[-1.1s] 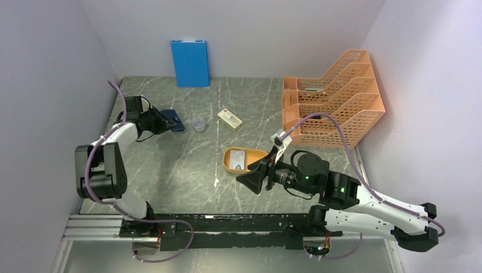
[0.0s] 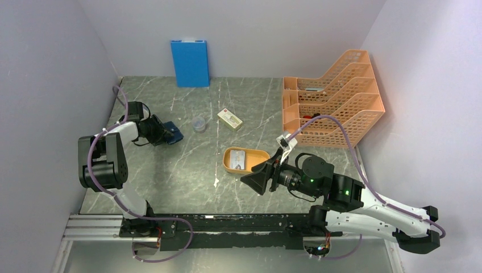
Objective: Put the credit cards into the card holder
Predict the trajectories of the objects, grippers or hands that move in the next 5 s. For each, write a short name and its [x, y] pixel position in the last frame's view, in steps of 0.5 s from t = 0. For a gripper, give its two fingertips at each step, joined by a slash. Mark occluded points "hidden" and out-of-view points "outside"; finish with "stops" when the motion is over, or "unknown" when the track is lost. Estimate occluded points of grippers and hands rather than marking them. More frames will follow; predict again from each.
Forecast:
robot's left gripper: [167, 141]/[173, 135] [165, 143]/[172, 136] [163, 143]/[171, 136] [160, 143]/[175, 132] [164, 126]/[182, 119] [164, 135]/[186, 135] [177, 116]/[201, 121] [162, 96]/[189, 98] [155, 112]/[181, 114] [155, 113]/[180, 114] [152, 93]/[177, 97]
robot's right gripper: [241, 177]/[251, 168] [241, 177]/[251, 168] [241, 177]/[251, 168] [240, 178]/[250, 169] [241, 175]/[253, 166] [243, 150]/[266, 150] [250, 104]/[274, 111] [291, 80]/[316, 87] [290, 104]/[312, 108] [291, 100]/[312, 111] [320, 69]/[342, 79]

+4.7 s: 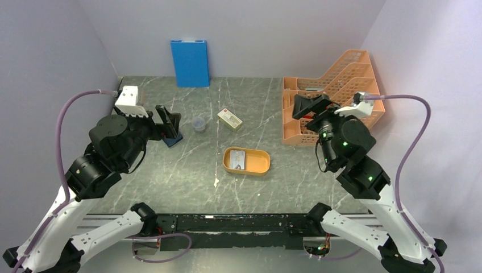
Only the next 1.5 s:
robot's left gripper: [154, 112]/[180, 113] [151, 80]/[175, 87] [161, 81]/[185, 88] unknown
robot's right gripper: [298, 94]/[319, 104] [328, 63]/[349, 71] [301, 73]/[325, 79] unknown

